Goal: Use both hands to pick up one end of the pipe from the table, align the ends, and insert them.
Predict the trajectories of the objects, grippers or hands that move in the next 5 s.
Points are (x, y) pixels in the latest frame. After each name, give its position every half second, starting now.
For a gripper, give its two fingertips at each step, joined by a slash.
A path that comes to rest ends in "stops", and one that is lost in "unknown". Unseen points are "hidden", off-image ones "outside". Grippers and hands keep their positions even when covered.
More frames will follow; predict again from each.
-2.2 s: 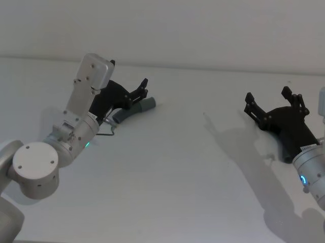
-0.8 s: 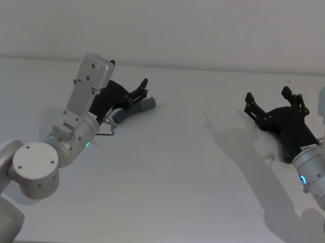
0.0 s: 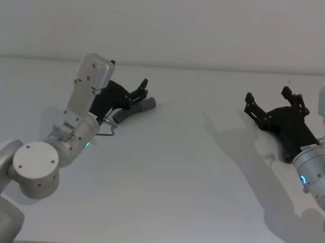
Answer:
robot's left gripper: (115, 63)/(146, 82) (119, 70)/(148, 91) (120, 70)/(145, 92) (127, 74)/(150, 96) (126, 84)/(148, 106) (126, 91)/(147, 113) (130, 94)/(149, 115) (130, 95)/(150, 116) (130, 95)/(150, 115) (134, 93)/(153, 113) (140, 92)/(159, 112)

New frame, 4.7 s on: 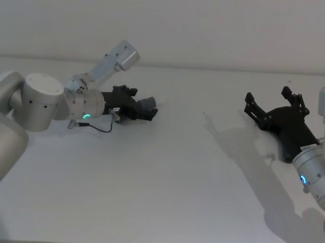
robot's left gripper: (137, 92)/(156, 112) (141, 93)/(159, 113) (138, 94)/(158, 113) (138, 96)/(158, 115) (141, 99)/(157, 114) (145, 103)/(152, 110) stops
robot's right gripper: (248, 94)/(284, 87) (248, 94)/(284, 87) (248, 94)/(284, 87) (248, 94)/(284, 87) (248, 94)/(284, 87) (248, 94)/(284, 87) (248, 94)/(284, 87) (250, 102)/(284, 91) (256, 118)/(287, 104) (261, 125)/(291, 112) (265, 130)/(294, 120)

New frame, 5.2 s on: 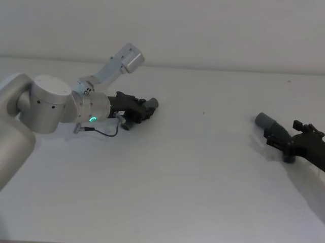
gray pipe with white connector: (143, 111) (143, 111) (143, 111) (143, 111) (143, 111) (143, 111) (145, 108) (151, 103) (156, 106) (159, 112) (166, 114)
bent gray corrugated pipe: (279, 135) (279, 135) (278, 135) (278, 135) (277, 135) (276, 135) (272, 135) (268, 127) (268, 128) (269, 142) (268, 154)
robot's left gripper: (145, 103)/(152, 110) (145, 103)/(152, 110) (145, 103)/(152, 110) (145, 103)/(152, 110) (145, 103)/(152, 110) (145, 103)/(152, 110) (147, 101)/(154, 108) (156, 94)/(162, 102) (163, 99)/(167, 109) (167, 106)/(168, 117) (177, 108)/(176, 120)
robot's right gripper: (265, 131)/(293, 121) (263, 133)/(290, 125) (261, 133)/(289, 125) (262, 132)/(287, 125) (269, 130)/(280, 127) (273, 130)/(278, 129) (270, 130)/(275, 129) (265, 120)/(269, 118) (265, 123)/(269, 119) (266, 140)/(268, 135) (265, 152)/(266, 146)

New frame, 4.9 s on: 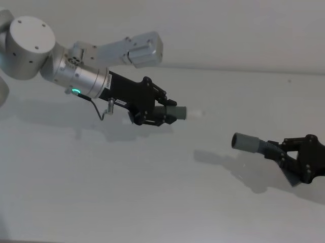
gray pipe with white connector: (165, 113) (171, 115) (175, 117) (178, 118) (179, 118) (180, 119) (182, 120) (184, 119) (185, 118) (189, 117) (190, 117)
bent gray corrugated pipe: (269, 153) (266, 156) (265, 150) (264, 144) (264, 140) stops
robot's left gripper: (175, 107)/(174, 120) (183, 110)/(181, 123) (188, 113)/(185, 126) (190, 114)/(187, 127) (190, 114)/(187, 127) (191, 115)/(188, 128) (194, 116)/(191, 129) (196, 116)/(192, 129) (197, 114)/(194, 127) (201, 113)/(197, 126) (203, 114)/(198, 127)
robot's right gripper: (265, 150)/(266, 145) (262, 153)/(263, 148) (260, 149)/(262, 144) (260, 140)/(262, 135) (260, 136)/(262, 131) stops

